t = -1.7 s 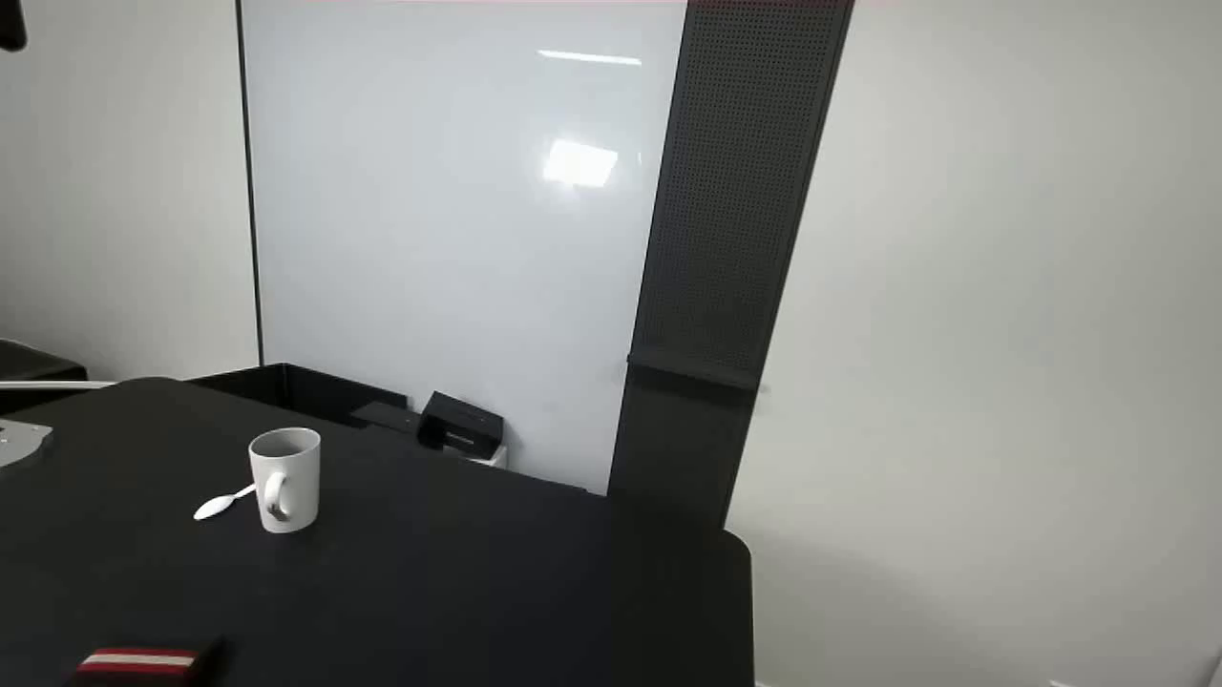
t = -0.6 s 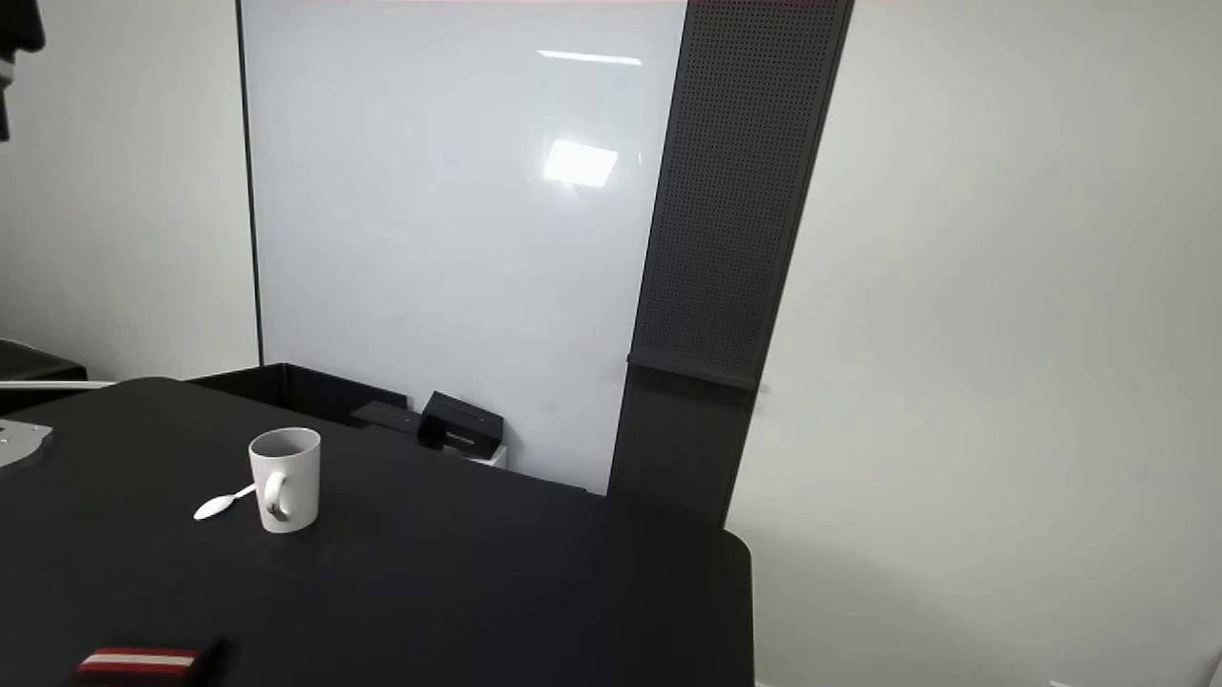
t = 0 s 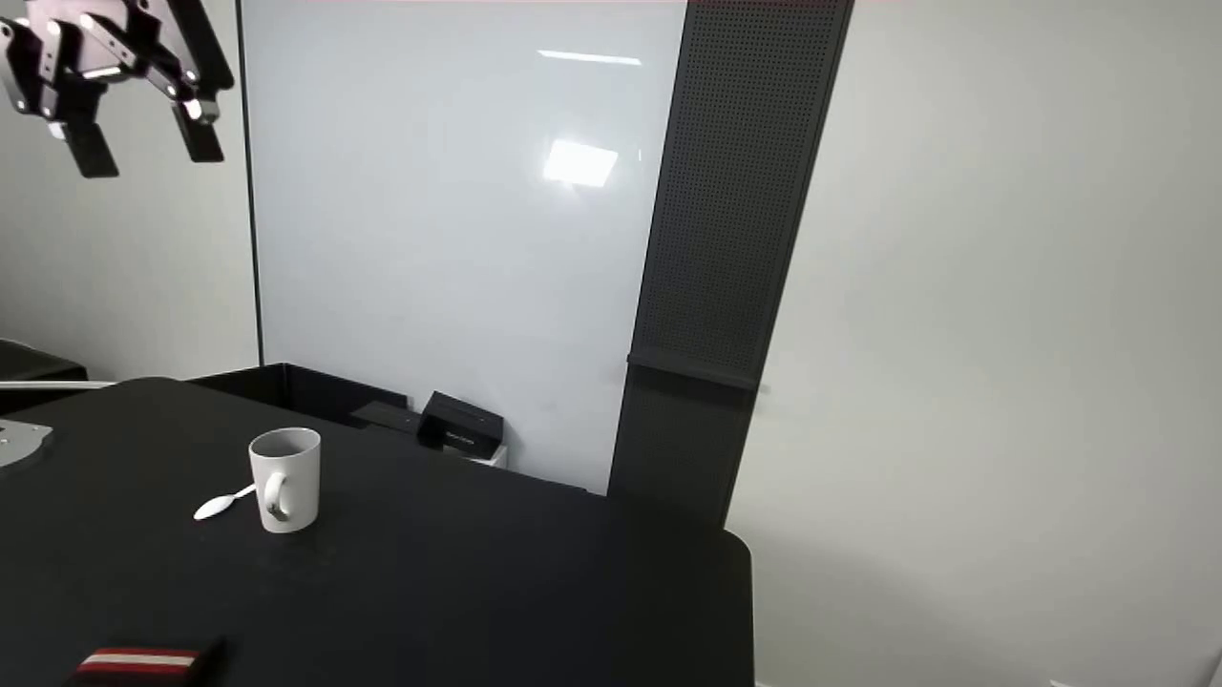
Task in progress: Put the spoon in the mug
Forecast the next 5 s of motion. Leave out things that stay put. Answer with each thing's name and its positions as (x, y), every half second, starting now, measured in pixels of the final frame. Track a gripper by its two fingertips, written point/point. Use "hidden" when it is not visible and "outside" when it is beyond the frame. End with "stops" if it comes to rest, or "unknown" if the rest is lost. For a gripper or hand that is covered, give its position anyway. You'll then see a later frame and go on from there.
gripper: (207, 159)/(109, 173) (309, 223)/(231, 225) (329, 250)/(263, 249) (290, 275)/(230, 273) (265, 295)/(207, 292) (266, 293)/(208, 291) (261, 323)/(208, 316) (256, 361)/(216, 349) (262, 390)/(229, 375) (267, 408)/(235, 391) (258, 423)/(225, 406)

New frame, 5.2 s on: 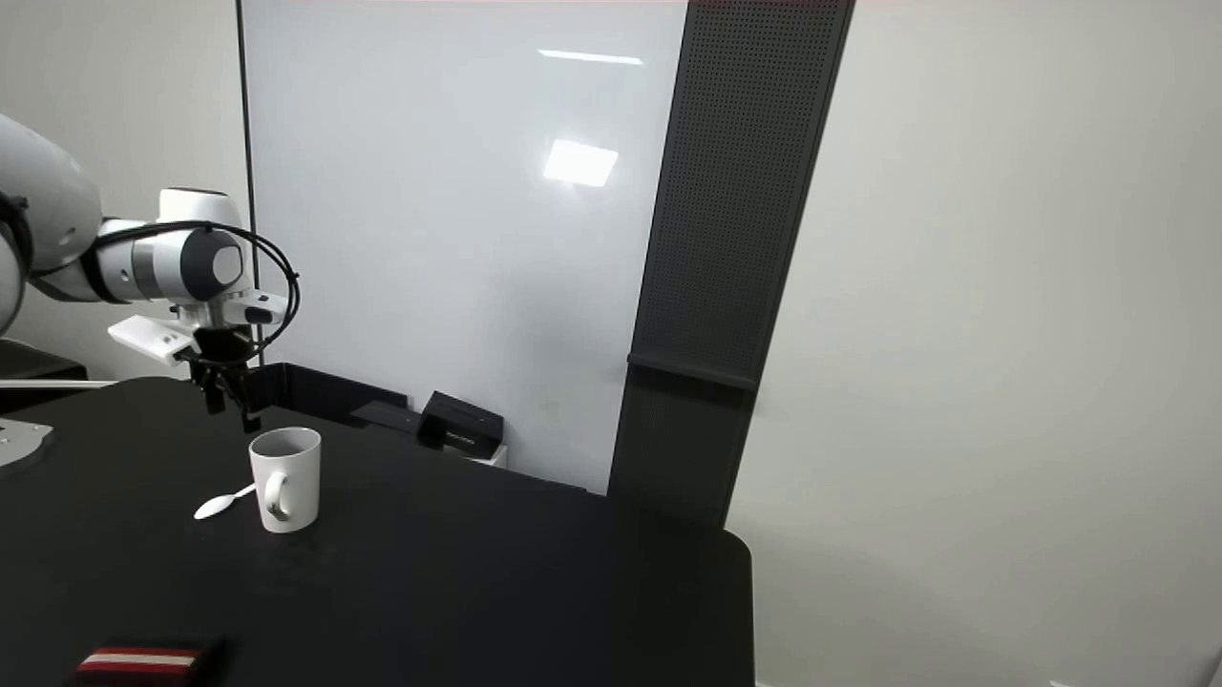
white plastic spoon: (233, 496) (233, 496) (233, 496) (233, 496) (244, 498) (254, 497) (260, 497) (266, 498) (269, 496) (271, 481) (280, 440)
gripper: (253, 429)/(220, 412) (250, 447)/(218, 430) (253, 468)/(220, 450) (268, 488)/(237, 470) (287, 500)/(265, 486) (293, 497)/(278, 488) (300, 498)/(271, 480) (299, 497)/(282, 486) (298, 493)/(293, 490) (296, 483)/(293, 481) (306, 433)/(303, 431)

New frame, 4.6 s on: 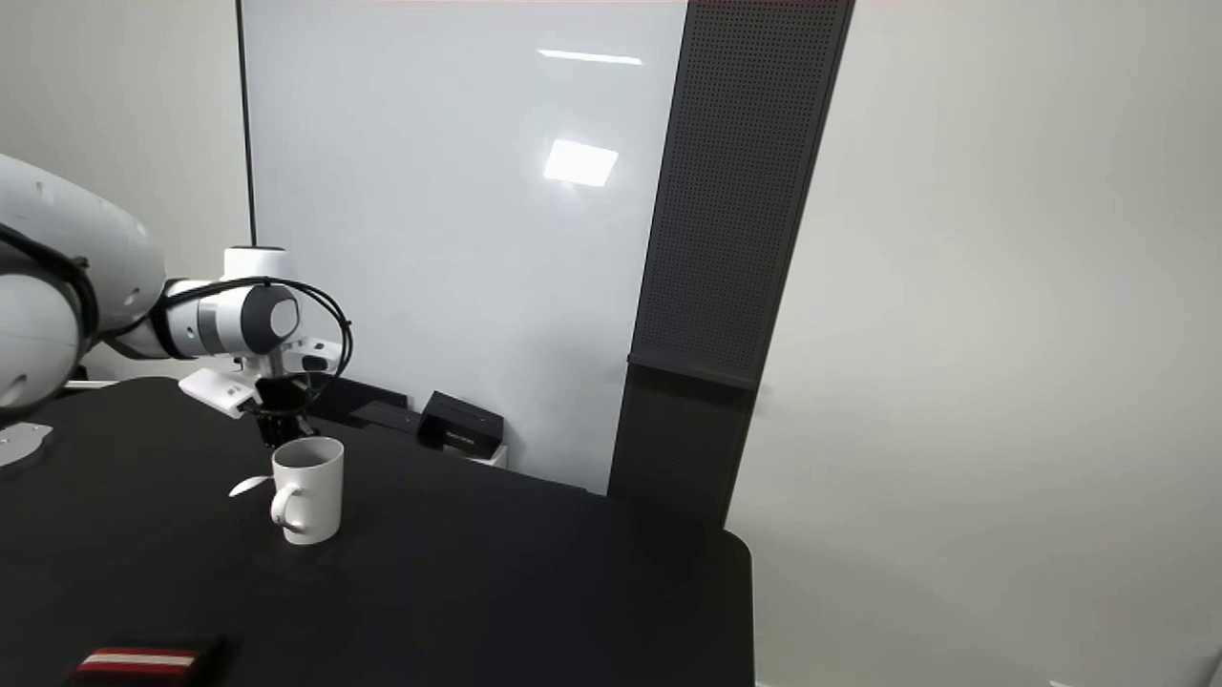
white plastic spoon: (271, 477) (283, 431) (294, 384) (305, 345) (314, 331) (320, 328) (324, 339) (301, 349) (270, 354) (263, 371) (264, 387)
gripper: (297, 474)/(295, 472) (309, 422)/(306, 421) (321, 370)/(318, 369) (327, 338)/(324, 337) (337, 319)/(334, 319) (340, 321)/(337, 320) (354, 336)/(352, 336) (326, 352)/(323, 352) (291, 365)/(288, 364) (289, 387)/(287, 385) (270, 403)/(268, 400)

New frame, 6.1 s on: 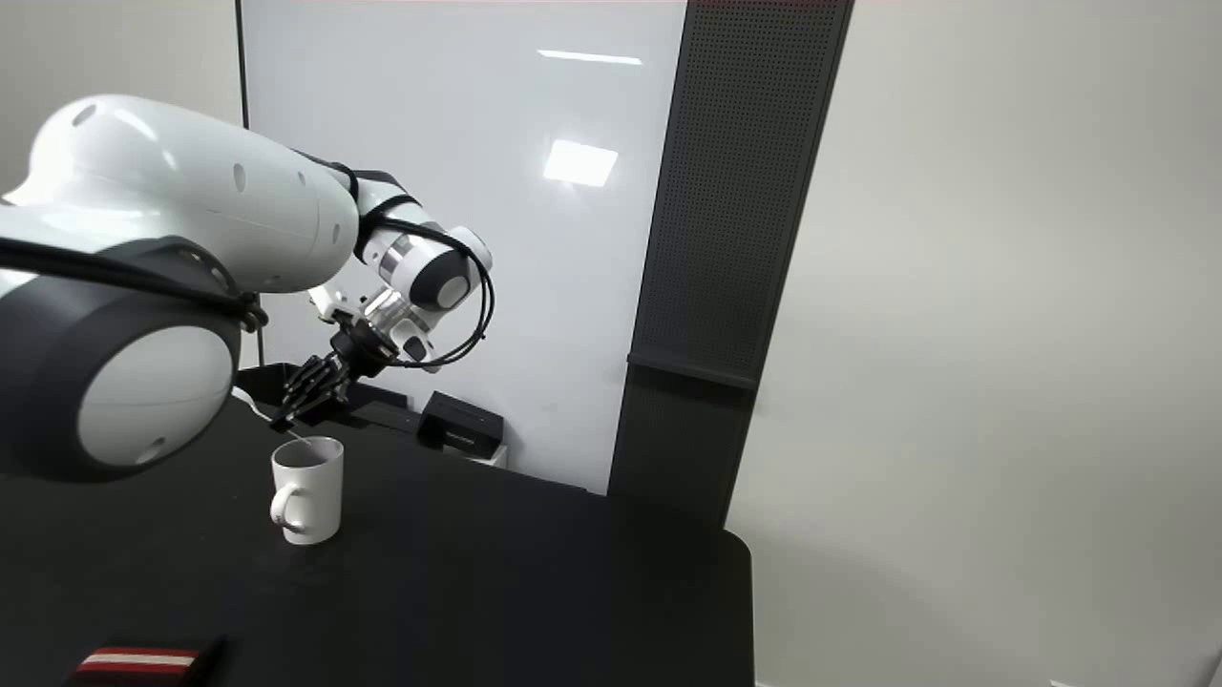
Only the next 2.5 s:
white plastic spoon: (271, 420) (289, 434) (299, 463) (302, 479) stops
gripper: (275, 433)/(274, 430) (293, 447)/(293, 444) (308, 463)/(308, 450) (321, 436)/(317, 408) (320, 353)/(301, 331) unknown

